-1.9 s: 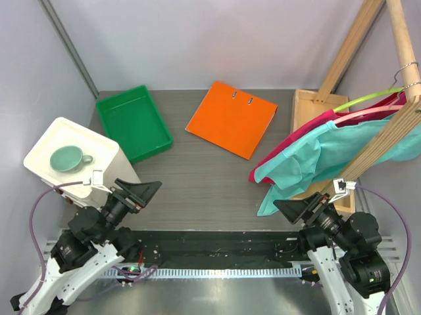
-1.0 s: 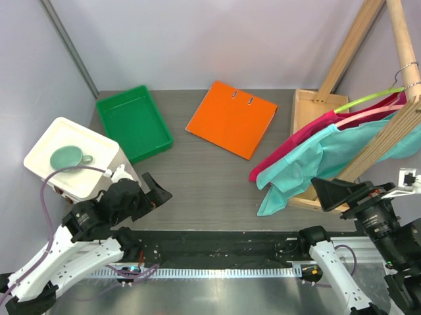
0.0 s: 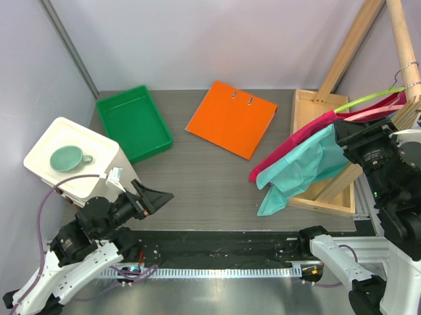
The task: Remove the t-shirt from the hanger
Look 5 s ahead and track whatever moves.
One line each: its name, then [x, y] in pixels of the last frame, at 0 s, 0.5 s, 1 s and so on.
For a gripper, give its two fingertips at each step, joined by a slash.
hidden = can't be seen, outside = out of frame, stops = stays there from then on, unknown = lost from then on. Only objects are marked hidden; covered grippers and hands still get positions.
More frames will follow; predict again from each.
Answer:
teal t-shirt: [326, 157] [325, 157] [324, 157] [321, 155] [317, 155] [323, 157] [319, 162] [317, 163] [313, 166] [287, 167] [218, 164]
pink hanger: [387, 121] [386, 120] [385, 119] [382, 116] [369, 117] [338, 137] [320, 147] [318, 146] [318, 147] [285, 143] [206, 132]
red t-shirt: [329, 136] [329, 136] [329, 136] [328, 136] [326, 138] [325, 138] [326, 137] [329, 136] [330, 136] [335, 129] [340, 136]
lime green hanger: [380, 102] [380, 102] [380, 102] [380, 102] [380, 102] [376, 101] [372, 100] [375, 99] [376, 100] [375, 97] [374, 94]
robot's left gripper: [161, 199]/[172, 194] [165, 196]/[176, 193] [167, 196]/[177, 193] [168, 196]/[178, 193] [168, 196]/[177, 193] [173, 196]/[183, 194] [201, 195]/[209, 197] [256, 190]/[271, 208] [268, 178]/[282, 191] [254, 175]/[254, 176] [161, 168]/[162, 169]
robot's right gripper: [336, 120]/[344, 128] [343, 116]/[349, 123] [345, 113]/[348, 117] [346, 114]/[346, 115] [339, 117]/[339, 118] [315, 150]/[316, 150] [295, 169]/[296, 169] [292, 159]/[293, 160] [294, 158]/[294, 158] [289, 158]/[293, 163] [282, 157]/[298, 148]

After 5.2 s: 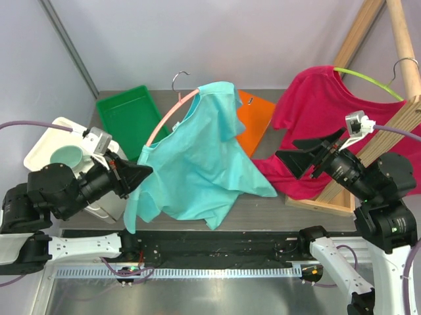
teal t-shirt: [195, 163] [219, 183] [234, 191] [240, 194] [248, 196] [252, 193] [255, 191] [255, 190] [248, 190] [247, 194] [253, 198]
pink hanger: [181, 128] [245, 156] [263, 163] [271, 166] [284, 170] [289, 169] [293, 170] [296, 171] [293, 172] [286, 167] [272, 155]
robot's left gripper: [152, 168]/[153, 168] [212, 187]/[212, 188] [226, 191]/[227, 192] [230, 194]/[231, 194] [239, 195]/[239, 195] [223, 192]/[233, 201] [211, 195]/[217, 200] [200, 189]/[200, 189] [173, 182]/[173, 182] [156, 188]/[156, 188] [186, 186]/[186, 186]
robot's right gripper: [277, 151]/[292, 141] [270, 147]/[284, 138] [269, 151]/[280, 145] [274, 147]/[283, 142] [277, 146]/[278, 145] [290, 144]/[291, 143] [297, 143]/[299, 143] [307, 144]/[309, 144] [317, 147]/[318, 147] [322, 148]/[323, 148] [301, 137]/[302, 137]

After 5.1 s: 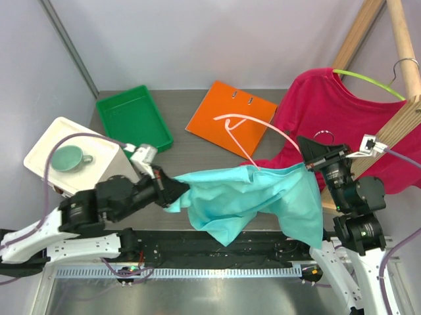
teal t-shirt: [253, 199] [255, 199] [247, 202] [246, 207] [246, 208] stops
pink hanger: [271, 154] [264, 125] [268, 115] [275, 148] [280, 167] [283, 181] [279, 193] [276, 203] [277, 203] [264, 191] [262, 168]
robot's left gripper: [190, 185]/[190, 185] [227, 182]/[227, 182] [220, 167]/[220, 167] [223, 173]/[223, 173] [190, 164]/[206, 163] [201, 145]/[217, 152] [223, 168]/[233, 177] [226, 173]/[233, 182] [236, 190]/[240, 198] [240, 193]/[240, 193] [219, 175]/[219, 176]
robot's right gripper: [300, 135]/[300, 135] [290, 104]/[290, 104] [297, 92]/[297, 92] [291, 120]/[292, 120] [285, 139]/[286, 140] [287, 151]/[288, 150] [281, 163]/[282, 162] [276, 173]/[276, 172] [277, 172]/[278, 171] [279, 172]/[284, 170] [334, 182]/[352, 183]

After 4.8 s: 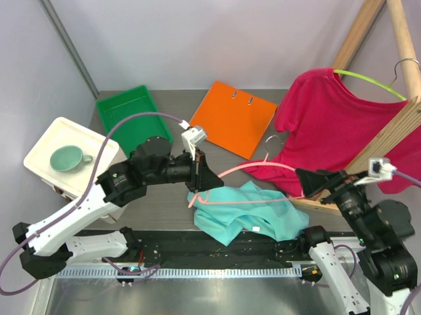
pink hanger: [252, 180] [276, 153] [286, 135] [305, 128] [301, 115] [298, 105] [292, 105] [315, 115] [339, 132] [344, 134] [346, 135]
robot's left gripper: [223, 183]/[223, 183] [234, 152]/[234, 153] [241, 128]/[241, 129] [264, 114]/[264, 114] [233, 102]/[233, 103] [250, 95]/[250, 95] [244, 97]/[245, 98] [266, 100]/[266, 100] [297, 123]/[297, 123] [302, 125]/[303, 126] [304, 129]/[304, 130]
robot's right gripper: [299, 169]/[317, 169] [373, 205]/[388, 203] [371, 202]/[389, 203] [368, 201]/[387, 201] [367, 200]/[386, 200] [371, 205]/[390, 205] [369, 204]/[387, 204] [366, 203]/[384, 203] [345, 164]/[362, 170] [308, 117]/[314, 127] [309, 113]/[310, 118]

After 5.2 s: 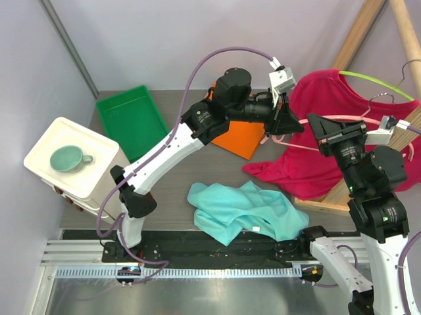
pink hanger: [347, 136] [352, 135] [351, 134] [347, 131] [352, 126] [364, 115] [380, 117] [386, 123] [386, 131] [386, 127] [385, 128]
robot's left gripper: [305, 129]/[305, 130] [286, 130]/[290, 142] [294, 133]/[295, 135] [293, 132]/[294, 133] [295, 130]/[295, 131] [302, 115]/[302, 115] [323, 122]/[323, 123] [334, 131]/[334, 132] [329, 139]/[330, 140] [298, 121]/[309, 140] [215, 158]/[233, 171]
robot's right gripper: [310, 114]/[310, 116] [314, 115]/[314, 115] [315, 115]/[314, 115] [327, 116]/[324, 129] [398, 190]/[396, 190] [394, 194]/[397, 198] [395, 196]/[398, 199] [395, 196]/[397, 199] [387, 194]/[390, 198] [382, 192]/[386, 196] [358, 185]/[366, 191]

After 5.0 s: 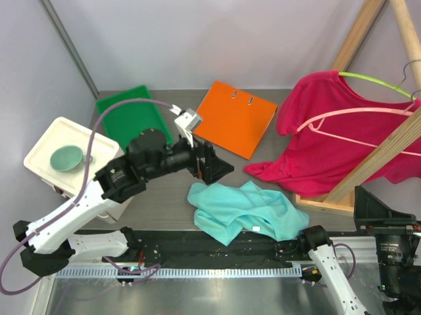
teal t-shirt: [245, 211] [245, 211] [247, 213] [249, 213] [221, 166] [152, 96] [136, 89] [138, 101] [146, 115] [139, 117] [140, 120]
robot's left gripper: [217, 153]/[235, 167] [202, 195]/[224, 201] [204, 208]/[226, 215] [213, 213]/[213, 213] [195, 137]/[195, 137] [132, 66]/[132, 66] [106, 55]/[106, 55] [136, 81]/[136, 81] [116, 100]/[116, 100] [108, 90]/[108, 90] [140, 101]/[140, 101]
robot's right gripper: [359, 186]/[367, 191] [349, 184]/[358, 189] [348, 184]/[357, 189] [345, 186]/[355, 191] [345, 186]/[354, 191] [342, 186]/[351, 190] [332, 181]/[342, 186] [323, 178]/[333, 183] [323, 178]/[333, 183] stops

